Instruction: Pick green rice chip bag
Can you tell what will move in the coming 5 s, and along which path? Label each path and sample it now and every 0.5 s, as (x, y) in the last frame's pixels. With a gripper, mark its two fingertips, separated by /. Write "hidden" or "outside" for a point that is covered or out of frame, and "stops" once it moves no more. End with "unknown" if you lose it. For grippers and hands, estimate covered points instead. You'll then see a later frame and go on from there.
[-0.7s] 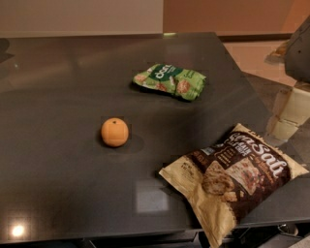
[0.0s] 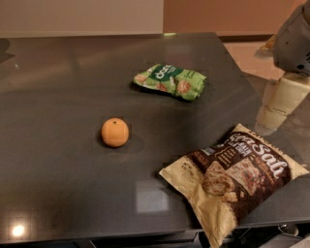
green rice chip bag: (170, 81) (170, 81) (170, 81) (170, 81) (170, 81) (170, 81) (170, 81) (171, 80) (170, 76) (168, 69) (166, 57)
robot gripper: (262, 132)/(257, 53) (232, 112)/(230, 46) (206, 101)/(208, 45) (191, 97)/(196, 49) (182, 96)/(189, 54) (178, 96)/(186, 58) (178, 94)/(184, 68) (179, 91)/(182, 75) (179, 85)/(181, 75) (178, 76)/(180, 68) (177, 64)/(179, 56)

